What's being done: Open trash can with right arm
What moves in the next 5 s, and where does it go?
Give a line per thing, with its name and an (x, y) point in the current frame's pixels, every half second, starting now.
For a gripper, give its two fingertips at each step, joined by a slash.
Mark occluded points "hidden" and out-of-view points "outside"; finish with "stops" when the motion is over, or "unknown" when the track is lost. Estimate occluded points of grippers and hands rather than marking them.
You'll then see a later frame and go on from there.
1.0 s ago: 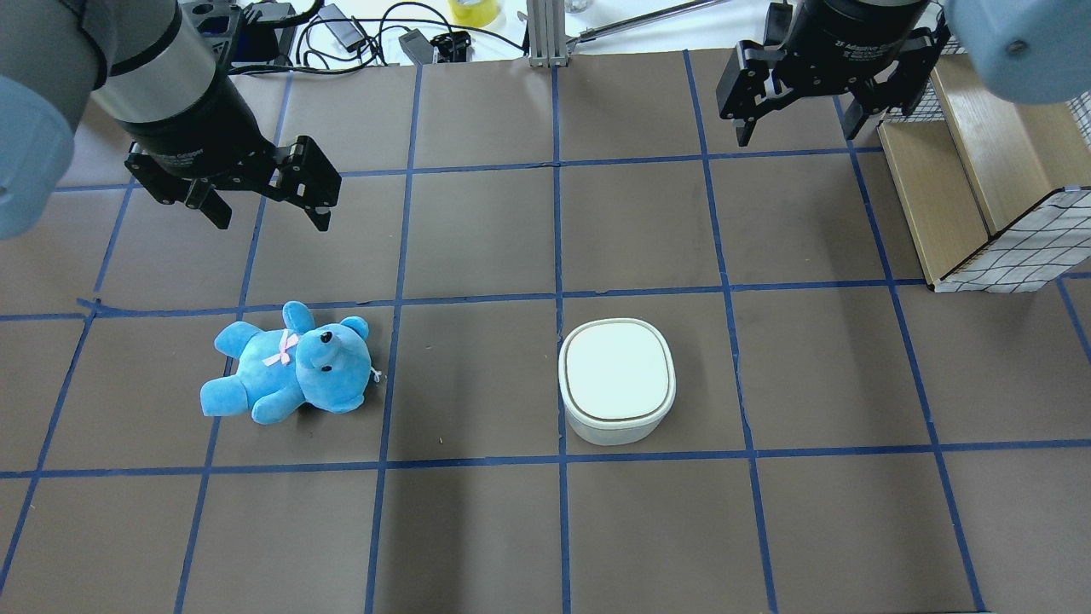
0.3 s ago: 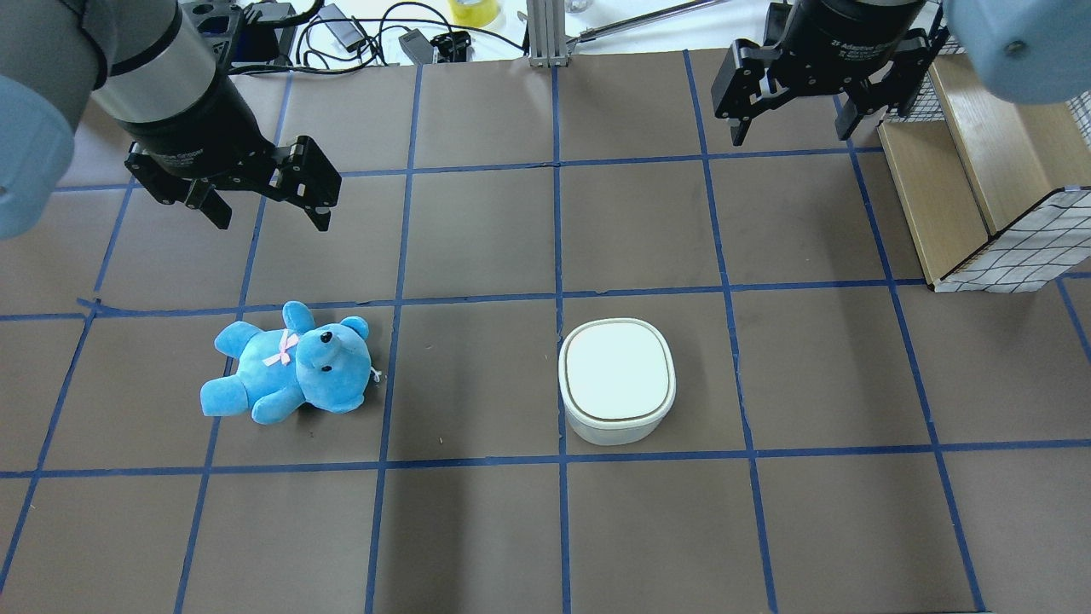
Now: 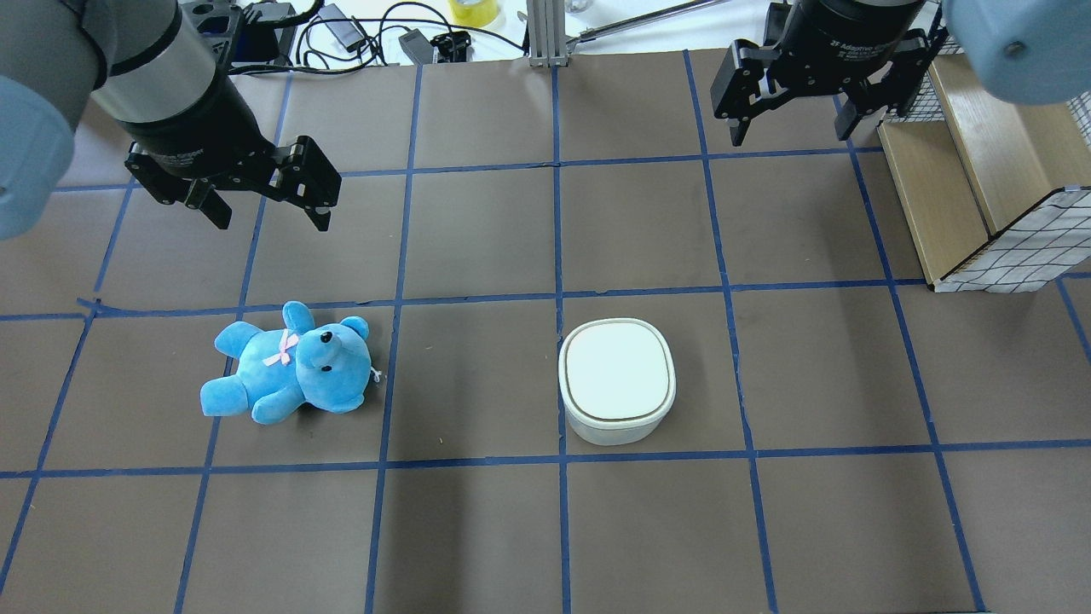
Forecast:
robot's right gripper: (740, 136)/(838, 132) (736, 137)/(833, 132) (727, 139)/(824, 135) (727, 144)/(815, 141) (687, 216)/(710, 217) (656, 304)/(656, 304) (655, 351)/(655, 351) (655, 361)/(655, 361) (654, 358)/(654, 358) (664, 322)/(664, 322) (696, 261)/(698, 261)

